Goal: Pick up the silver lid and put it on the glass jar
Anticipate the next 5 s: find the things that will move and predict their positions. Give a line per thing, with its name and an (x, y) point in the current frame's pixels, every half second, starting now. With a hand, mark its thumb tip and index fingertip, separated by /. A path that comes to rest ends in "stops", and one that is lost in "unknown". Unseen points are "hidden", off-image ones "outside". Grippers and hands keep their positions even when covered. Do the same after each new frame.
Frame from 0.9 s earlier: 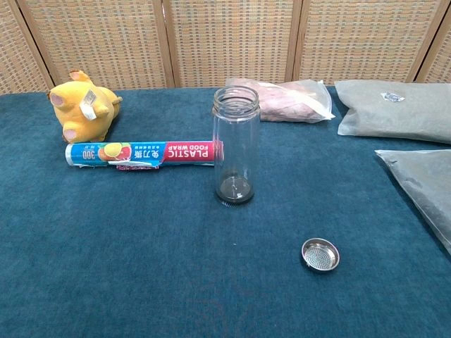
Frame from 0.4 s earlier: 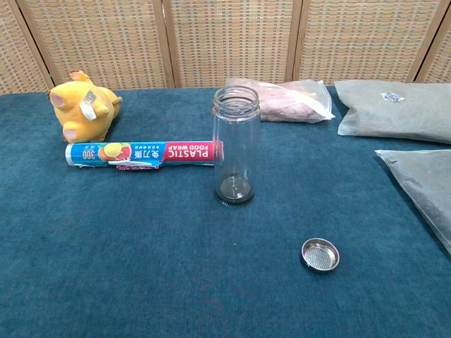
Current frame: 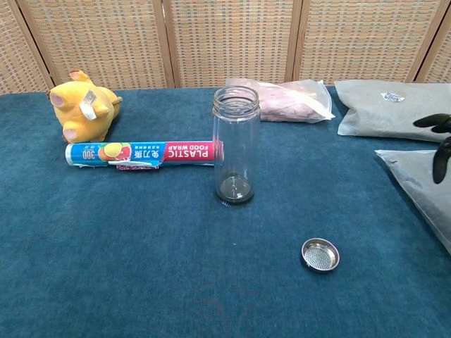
silver mesh lid: (320, 256) (320, 256) (320, 256) (320, 256) (320, 256) (317, 251) (355, 193) (389, 80) (317, 56) (264, 63) (253, 84)
five-fingered robot hand: (450, 211)/(438, 182) (378, 239)/(361, 216) (333, 251)/(320, 232) (323, 256)/(312, 241) (320, 254)/(317, 248) (318, 244)/(317, 240) (356, 183)/(355, 178) (391, 65)/(391, 61) (318, 39)/(318, 34) (263, 47)/(264, 42) (250, 70)/(251, 65)

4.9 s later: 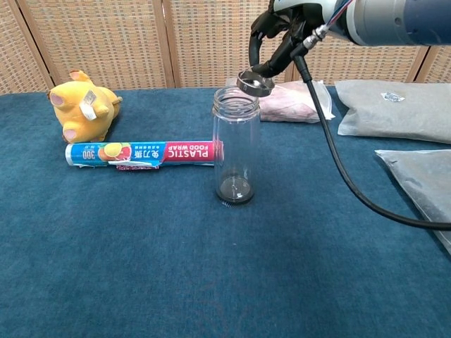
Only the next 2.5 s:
silver mesh lid: (255, 83) (247, 88) (237, 92) (237, 96) (236, 100) (236, 104)
five-fingered robot hand: (253, 68)/(254, 64) (242, 73)/(244, 69) (235, 77)/(235, 73) outside outside outside

